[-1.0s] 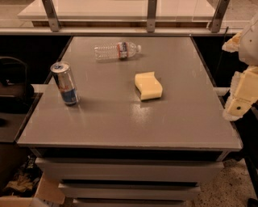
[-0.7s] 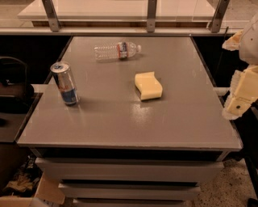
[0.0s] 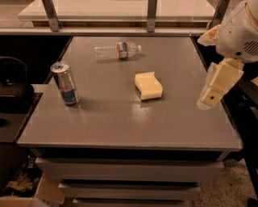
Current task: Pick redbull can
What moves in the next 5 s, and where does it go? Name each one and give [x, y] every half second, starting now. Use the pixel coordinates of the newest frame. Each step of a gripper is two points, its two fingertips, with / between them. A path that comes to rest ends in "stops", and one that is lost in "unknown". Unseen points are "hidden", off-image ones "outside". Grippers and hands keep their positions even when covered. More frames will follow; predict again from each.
robot gripper: [202, 106]/[200, 41] [177, 100]/[175, 38] [151, 99]/[150, 38] [127, 99]/[130, 44] [119, 99]/[123, 46] [112, 102]/[120, 49] [104, 103]/[113, 48] [91, 103]/[99, 47] [79, 106]/[85, 49] [72, 108]/[78, 53] [67, 109]/[74, 56]

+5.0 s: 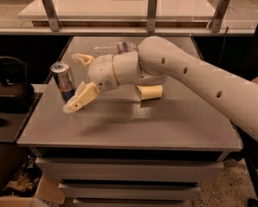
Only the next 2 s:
Red Bull can: [65, 84] [65, 84] [65, 84] [65, 83] [67, 79]
robot gripper: [67, 109]/[74, 56] [61, 107]/[68, 60] [55, 98]/[61, 68] [56, 91]/[60, 72] [59, 86]/[63, 68]

